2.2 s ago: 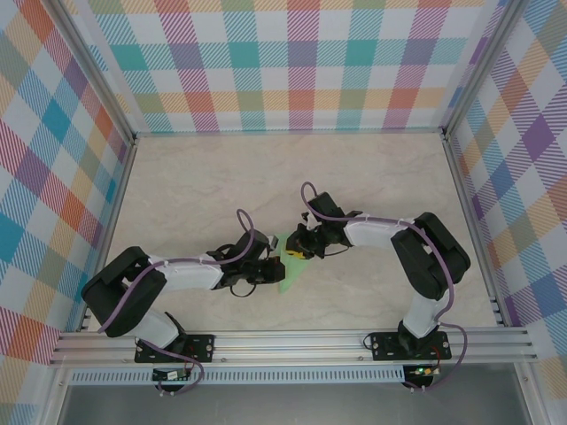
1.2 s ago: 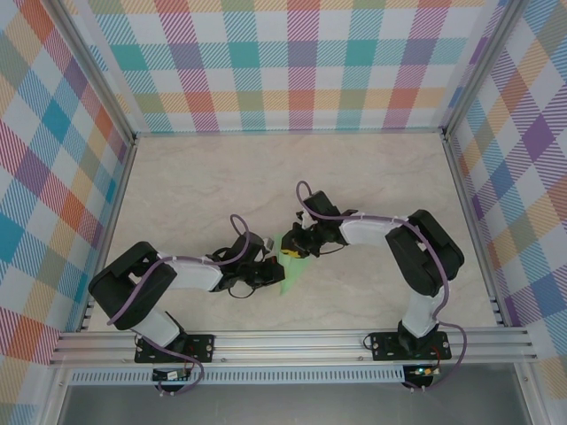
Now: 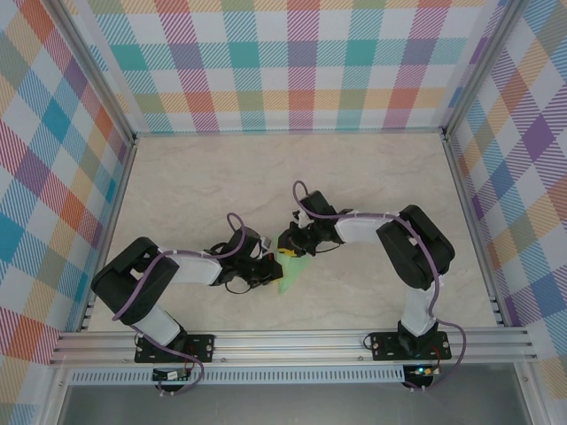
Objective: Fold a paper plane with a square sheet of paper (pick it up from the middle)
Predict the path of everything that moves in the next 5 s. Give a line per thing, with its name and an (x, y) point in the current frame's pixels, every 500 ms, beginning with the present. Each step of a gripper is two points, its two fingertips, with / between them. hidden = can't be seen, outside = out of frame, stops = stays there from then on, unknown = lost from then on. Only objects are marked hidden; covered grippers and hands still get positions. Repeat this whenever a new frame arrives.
robot's left gripper: (282, 276)/(282, 276) (280, 276)/(283, 275) (275, 280)/(277, 279) (278, 280)/(279, 280) (279, 283)/(281, 282) (280, 286)/(282, 285) (281, 289)/(282, 288) (281, 291)/(284, 290) (281, 289)/(283, 289) (284, 290)/(284, 290) (286, 292)/(286, 292)

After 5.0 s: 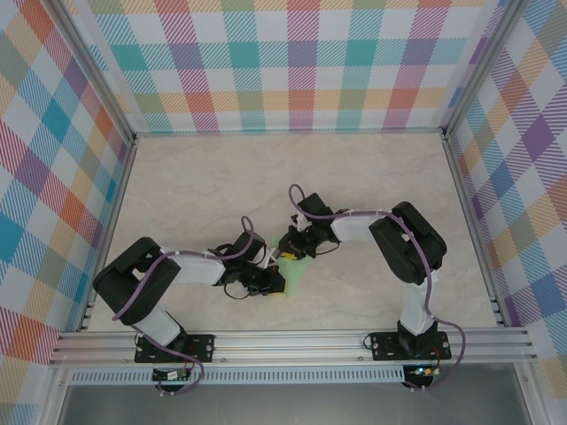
robot's left gripper: (286, 292)/(286, 292) (274, 277)/(278, 276) (284, 271)/(287, 269) (290, 274)/(293, 272) (289, 281)/(292, 280) (285, 279)/(290, 278) (294, 278)/(298, 277) (289, 288)/(294, 287) (289, 300)/(294, 300) (275, 276)/(280, 275) (266, 273)/(270, 271)

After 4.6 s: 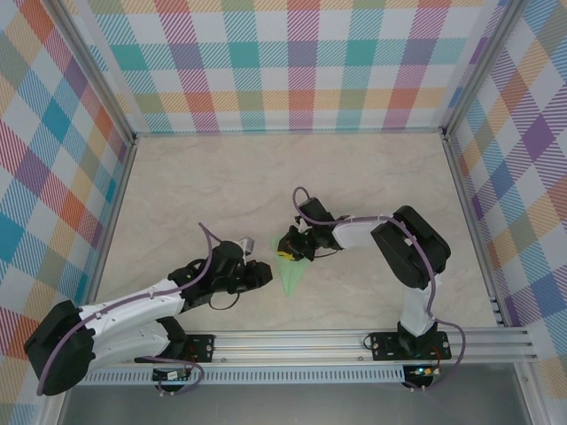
robot's left gripper: (268, 275)/(272, 273) (271, 271)/(273, 269) (284, 270)/(284, 269) (284, 275)/(284, 275) stops
robot's right gripper: (279, 254)/(281, 256) (277, 252)/(279, 254) (277, 252)/(280, 254) (277, 251)/(280, 254) (291, 237)/(291, 237) (280, 253)/(280, 253) (288, 251)/(288, 251) (303, 231)/(303, 231) (296, 222)/(296, 222) (287, 254)/(287, 254) (295, 246)/(295, 246)

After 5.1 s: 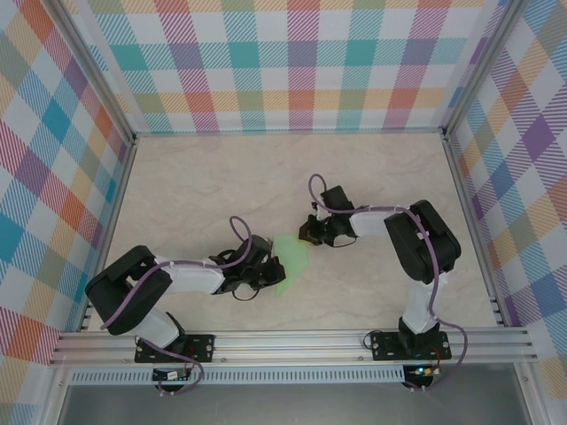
robot's left gripper: (283, 276)/(283, 276) (283, 276)/(283, 276) (283, 277)/(283, 277) (282, 283)/(282, 283) (275, 291)/(276, 291) (283, 285)/(284, 285) (280, 292)/(281, 291) (270, 303)/(271, 303) (268, 280)/(273, 279) (276, 268)/(282, 267) (274, 267)/(282, 266)
robot's right gripper: (299, 238)/(299, 238) (301, 226)/(301, 226) (284, 254)/(284, 255) (286, 258)/(286, 258) (286, 258)/(287, 258) (287, 258)/(287, 258) (287, 258)/(287, 258) (287, 258)/(287, 258) (288, 256)/(288, 256) (293, 246)/(297, 247) (307, 255)/(314, 259)

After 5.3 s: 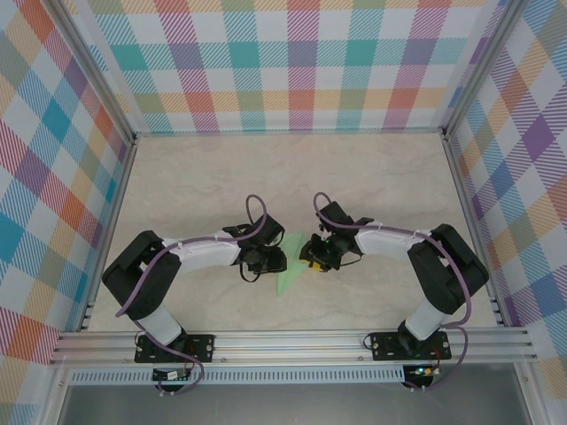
green folded paper: (290, 258) (290, 257) (288, 256) (287, 255) (285, 252) (285, 252) (284, 252) (279, 251) stops
robot's right gripper: (302, 261)/(309, 265) (298, 265)/(305, 270) (292, 260)/(300, 265) (290, 253)/(300, 260) (285, 236)/(296, 243) (290, 241)/(303, 247) (283, 243)/(295, 248) (274, 241)/(286, 246) (278, 250)/(290, 256) (274, 248)/(285, 253) (273, 246)/(280, 249)

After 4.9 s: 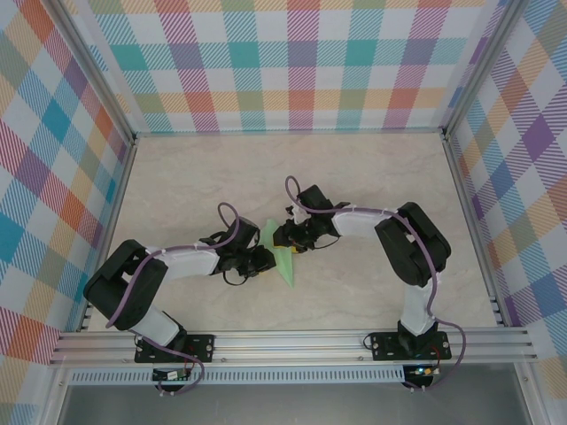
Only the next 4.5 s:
green folded paper: (277, 248) (283, 243) (302, 235) (301, 239) (284, 245) stops
robot's left gripper: (267, 266)/(272, 264) (255, 264)/(261, 261) (223, 254)/(236, 247) (209, 259)/(223, 250) (215, 263)/(231, 254) (241, 259)/(257, 251) (249, 257)/(265, 249) (251, 257)/(267, 248) (256, 254)/(272, 246) (264, 252)/(279, 243)
robot's right gripper: (273, 246)/(281, 249) (275, 246)/(277, 246) (317, 215)/(319, 215) (286, 243)/(294, 239) (279, 225)/(308, 225) (295, 243)/(304, 244) (288, 249)/(288, 249) (295, 246)/(295, 247) (299, 248)/(299, 249) (299, 248)/(300, 249)

